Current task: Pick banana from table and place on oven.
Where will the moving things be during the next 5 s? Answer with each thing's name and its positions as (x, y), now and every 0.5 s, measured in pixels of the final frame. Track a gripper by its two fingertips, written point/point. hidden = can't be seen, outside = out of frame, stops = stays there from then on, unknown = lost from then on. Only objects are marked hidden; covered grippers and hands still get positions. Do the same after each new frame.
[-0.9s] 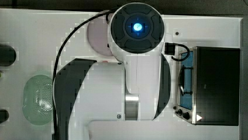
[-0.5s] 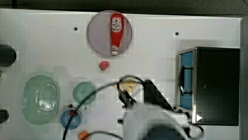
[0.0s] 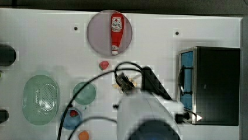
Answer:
peeled yellow banana: (127, 85) (127, 85) (127, 84) (126, 84) (124, 83) (121, 82) (124, 72) (154, 73) (201, 86) hidden hidden
gripper: (140, 102)/(125, 80) (136, 97)/(125, 81) (134, 94)/(124, 81) (129, 93)/(120, 80) (126, 88)/(120, 80) (123, 85)/(119, 79) (126, 73)/(121, 66) (156, 73)/(151, 64) (218, 91)/(213, 82) (229, 105)/(221, 96) (228, 92)/(211, 78)

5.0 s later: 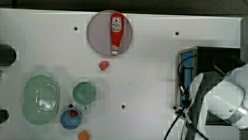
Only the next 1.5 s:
gripper: (229, 93)/(212, 79) (199, 82)/(180, 66) (146, 82)/(130, 60) (148, 99)/(134, 73)

